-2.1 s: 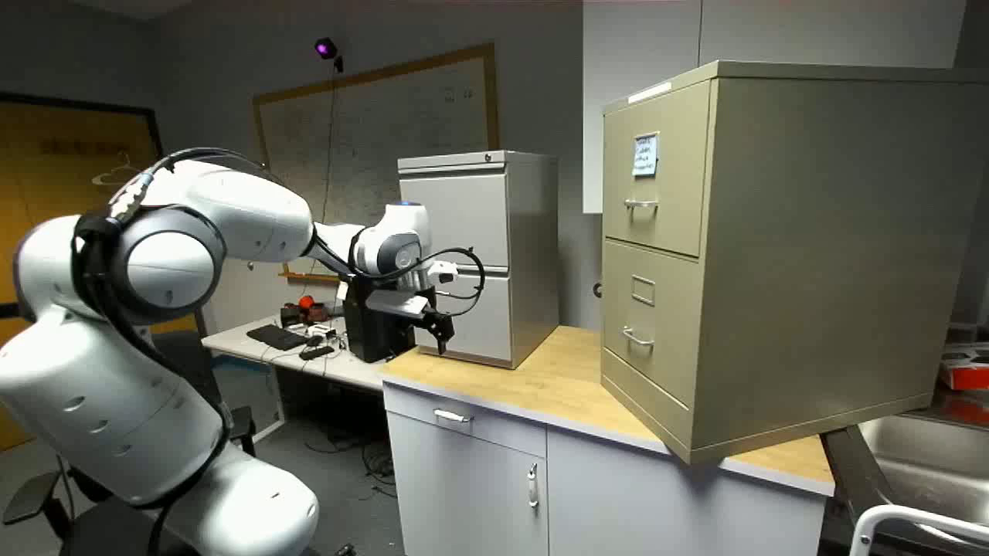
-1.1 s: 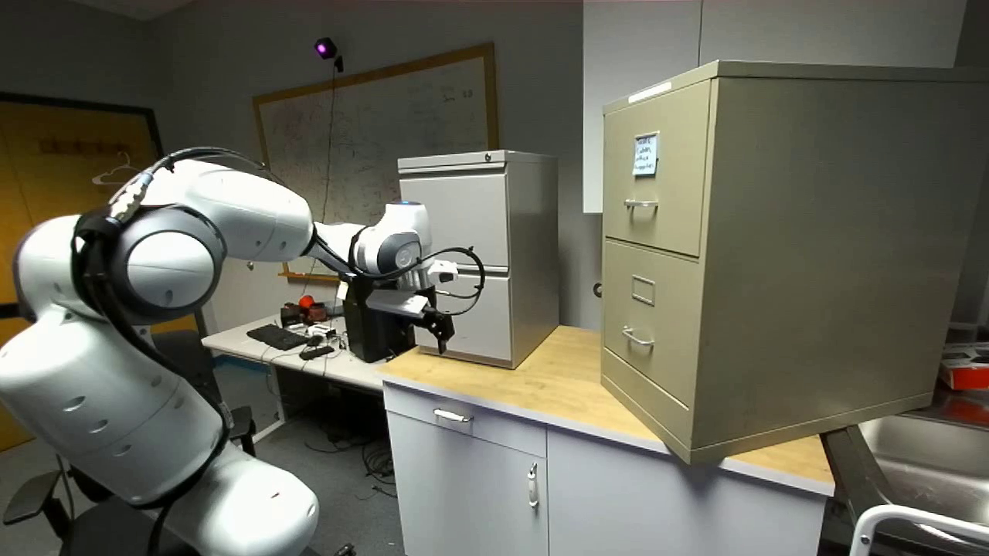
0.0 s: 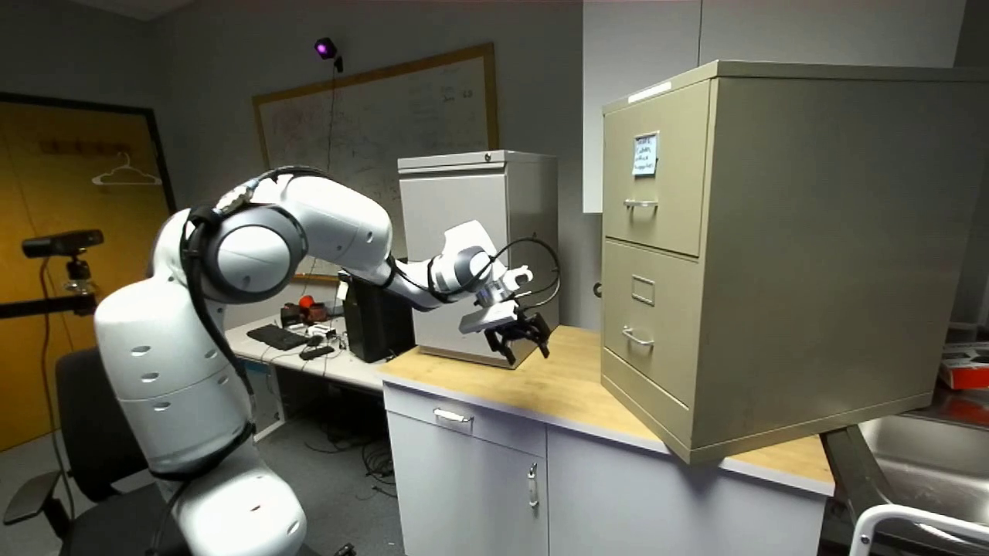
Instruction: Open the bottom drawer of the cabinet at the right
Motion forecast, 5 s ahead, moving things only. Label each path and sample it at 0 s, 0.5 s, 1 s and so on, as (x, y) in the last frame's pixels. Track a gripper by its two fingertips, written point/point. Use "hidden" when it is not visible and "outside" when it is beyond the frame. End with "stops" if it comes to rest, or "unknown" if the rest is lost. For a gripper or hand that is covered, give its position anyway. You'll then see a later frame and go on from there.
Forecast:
gripper: (548, 356)/(516, 363) (579, 332)/(547, 340) (596, 303)/(563, 315) (606, 294)/(575, 308) (618, 309)/(586, 320) (635, 336)/(602, 343) (636, 338)/(609, 343) (635, 337)/(623, 339) stops

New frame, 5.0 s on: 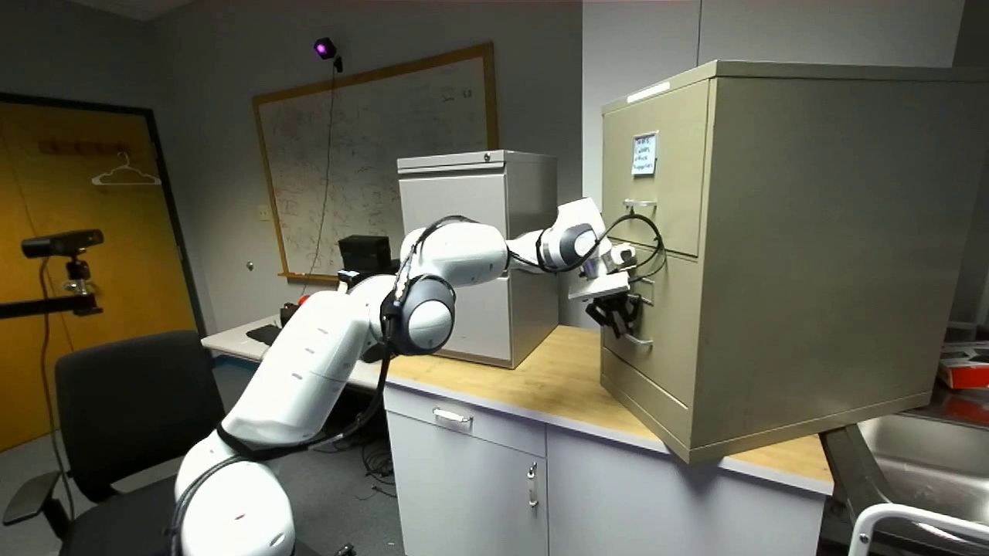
gripper: (632, 336)/(621, 338) (629, 335)/(619, 337) (629, 335)/(618, 337) (628, 334)/(618, 337) (627, 333)/(617, 337) (626, 333)/(617, 339) (564, 362)/(555, 368) (495, 384)/(480, 388) (505, 366)/(474, 365) (543, 330)/(512, 331) (585, 303)/(553, 307)

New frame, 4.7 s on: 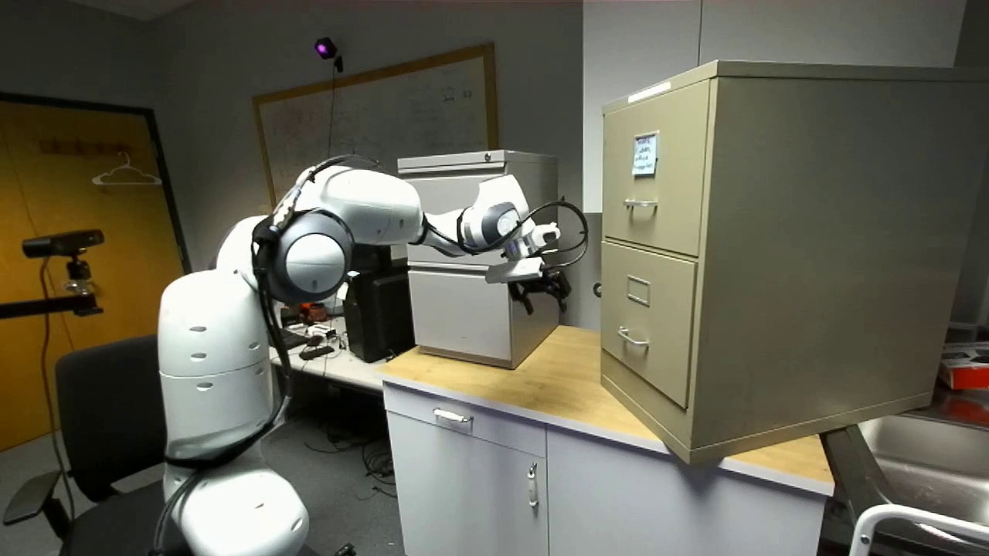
gripper: (565, 311)/(533, 313) (599, 307)/(567, 311) (621, 315)/(588, 319) (626, 315)/(594, 324) (629, 331)/(595, 340) (629, 337)/(599, 345) (629, 337)/(614, 340) stops

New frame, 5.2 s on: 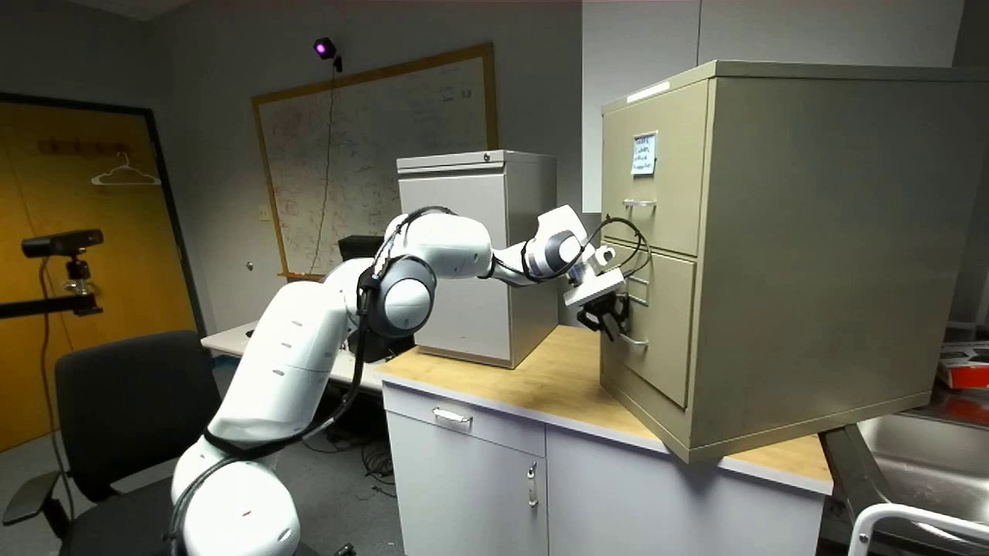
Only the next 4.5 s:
beige cabinet drawer: (647, 323) (641, 325) (633, 328) (619, 333) (606, 337) stops
gripper: (625, 336)/(614, 340) (617, 337)/(607, 342) (595, 341)/(584, 346) (564, 345)/(554, 351) (531, 350)/(521, 355) (517, 352)/(504, 359) (508, 353)/(475, 366) (508, 351)/(473, 365) (509, 350)/(475, 361) (516, 342)/(483, 350)

